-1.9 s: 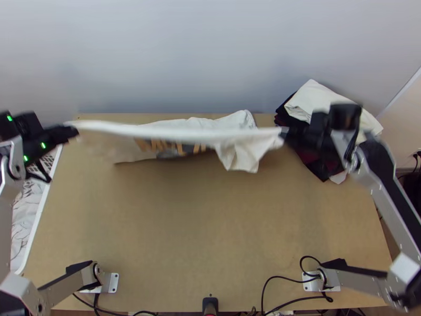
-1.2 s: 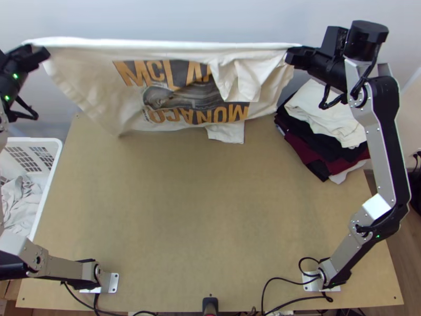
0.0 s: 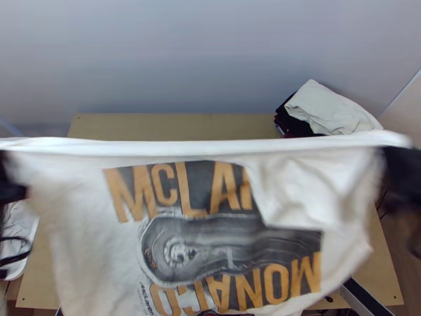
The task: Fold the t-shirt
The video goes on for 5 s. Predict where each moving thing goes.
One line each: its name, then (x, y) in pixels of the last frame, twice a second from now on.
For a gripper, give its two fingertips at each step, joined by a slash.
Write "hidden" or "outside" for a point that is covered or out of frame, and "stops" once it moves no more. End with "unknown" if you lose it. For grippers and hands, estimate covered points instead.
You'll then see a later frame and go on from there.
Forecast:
white printed t-shirt: (201, 224) (201, 232) (201, 231) (200, 208) (199, 193) (199, 193) (199, 192) (200, 194) (201, 199) stops
robot's left gripper: outside (92, 172)/(92, 172) (110, 161)/(110, 161) (111, 139)/(111, 139) (113, 131)/(113, 131) (115, 133)/(115, 133) (113, 144)/(113, 144) (115, 162)/(115, 162) (114, 173)/(114, 173) (115, 181)/(115, 181) (102, 182)/(102, 182)
robot's right gripper: (373, 129)/(373, 129) (271, 170)/(271, 170) (253, 153)/(253, 153) (256, 131)/(256, 131) (254, 119)/(254, 119) (256, 122)/(256, 122) (260, 125)/(260, 125) (265, 138)/(265, 138) (268, 154)/(268, 154) (269, 162)/(269, 162) (283, 159)/(283, 159)

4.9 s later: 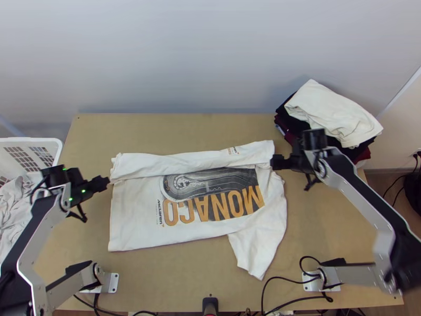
white printed t-shirt: (201, 199) (201, 199) (201, 199) (201, 199) (201, 199) (201, 199) (201, 199) (201, 198) (201, 197) (199, 190) (196, 181)
robot's left gripper: (105, 181)/(105, 181) (101, 185)/(101, 185) (101, 187)/(101, 187) (101, 188)/(101, 188) (104, 204)/(104, 204) (108, 242)/(108, 242) (112, 246)/(112, 246) (110, 243)/(110, 243) (109, 225)/(109, 225) (98, 202)/(118, 207) (96, 174)/(117, 177)
robot's right gripper: (279, 158)/(279, 158) (288, 195)/(288, 195) (286, 223)/(286, 223) (285, 221)/(285, 221) (283, 223)/(283, 223) (283, 223)/(283, 223) (282, 224)/(282, 224) (284, 224)/(284, 224) (283, 214)/(283, 214) (282, 197)/(282, 197) (278, 170)/(278, 170)

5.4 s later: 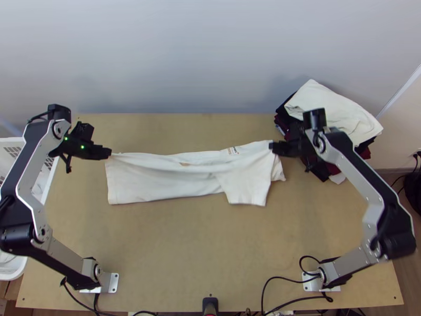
white printed t-shirt: (195, 174) (195, 171) (195, 172) (195, 172) (195, 172) (195, 172) (195, 172) (194, 172) (168, 175) (152, 175) (161, 170)
robot's left gripper: (101, 156)/(115, 157) (103, 154)/(123, 154) (115, 165)/(122, 164) (113, 161)/(113, 161) (104, 173)/(104, 173) (110, 179)/(110, 179) (124, 175)/(124, 175) (129, 173)/(129, 173) (104, 177)/(104, 177) (82, 176)/(82, 176) (116, 155)/(116, 155)
robot's right gripper: (273, 150)/(273, 150) (268, 144)/(268, 144) (265, 149)/(265, 149) (270, 143)/(270, 143) (276, 141)/(276, 141) (279, 140)/(279, 140) (280, 139)/(280, 139) (281, 138)/(281, 138) (282, 143)/(282, 143) (281, 146)/(281, 146) (281, 150)/(281, 150)

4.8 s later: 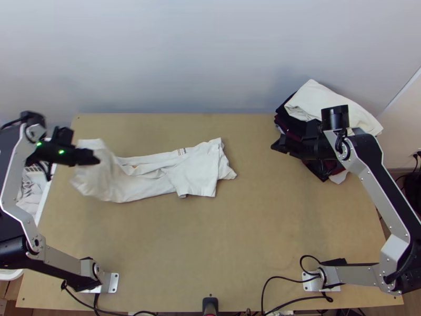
white printed t-shirt: (156, 172) (168, 167) (182, 167) (185, 167) (189, 165) stops
robot's left gripper: (101, 161)/(101, 161) (137, 144)/(137, 144) (171, 148)/(171, 148) (192, 150)/(192, 150) (216, 149)/(216, 149) (210, 133)/(210, 133) (153, 95)/(153, 95) (107, 100)/(107, 100) (93, 109)/(93, 109) (84, 112)/(84, 112) (80, 114)/(80, 114)
robot's right gripper: (281, 148)/(281, 148) (282, 151)/(282, 151) (283, 153)/(283, 153) (283, 151)/(283, 151) (278, 160)/(278, 160) (267, 163)/(267, 163) (235, 145)/(235, 145) (223, 149)/(223, 149) (224, 149)/(224, 149) (222, 154)/(222, 154) (221, 155)/(221, 155)

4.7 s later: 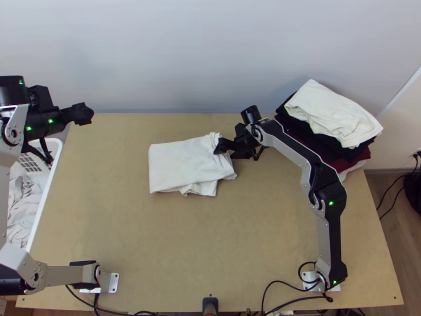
white printed t-shirt: (190, 165) (190, 165) (184, 169) (181, 170) (209, 143) (268, 79) (303, 69) (324, 73) (333, 93) (337, 103) (338, 104)
robot's left gripper: (83, 113)/(83, 113) (79, 114)/(79, 114) (73, 114)/(73, 114) (61, 115)/(61, 115) (59, 115)/(59, 115) (59, 115)/(59, 115) (60, 117)/(60, 117) (61, 117)/(61, 117) (65, 117)/(65, 117) (72, 116)/(72, 116) (72, 115)/(72, 115)
robot's right gripper: (221, 153)/(221, 153) (220, 155)/(220, 155) (199, 160)/(199, 160) (197, 164)/(197, 164) (216, 131)/(216, 131) (275, 67)/(275, 67) (329, 46)/(329, 46) (337, 61)/(337, 61) (356, 90)/(356, 90) (369, 110)/(369, 110) (418, 95)/(418, 95)

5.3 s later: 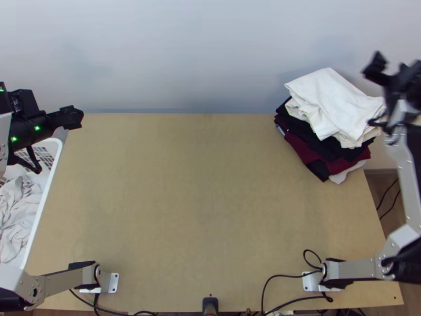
white printed t-shirt: (338, 104) (337, 110) (337, 109) (335, 111) stops
robot's left gripper: (72, 114)/(72, 114) (68, 114)/(68, 114) (67, 114)/(67, 114) (65, 114)/(65, 114) (64, 115)/(64, 115) (64, 115)/(64, 115) (59, 111)/(59, 111) outside outside (48, 195)/(48, 195) (62, 195)/(62, 195)
robot's right gripper: (392, 54)/(392, 54) (355, 101)/(355, 101) (359, 94)/(359, 94) (333, 72)/(333, 72) (345, 70)/(345, 70) (371, 102)/(371, 102) (386, 100)/(386, 100) outside outside (344, 186)/(344, 186) (339, 190)/(339, 190)

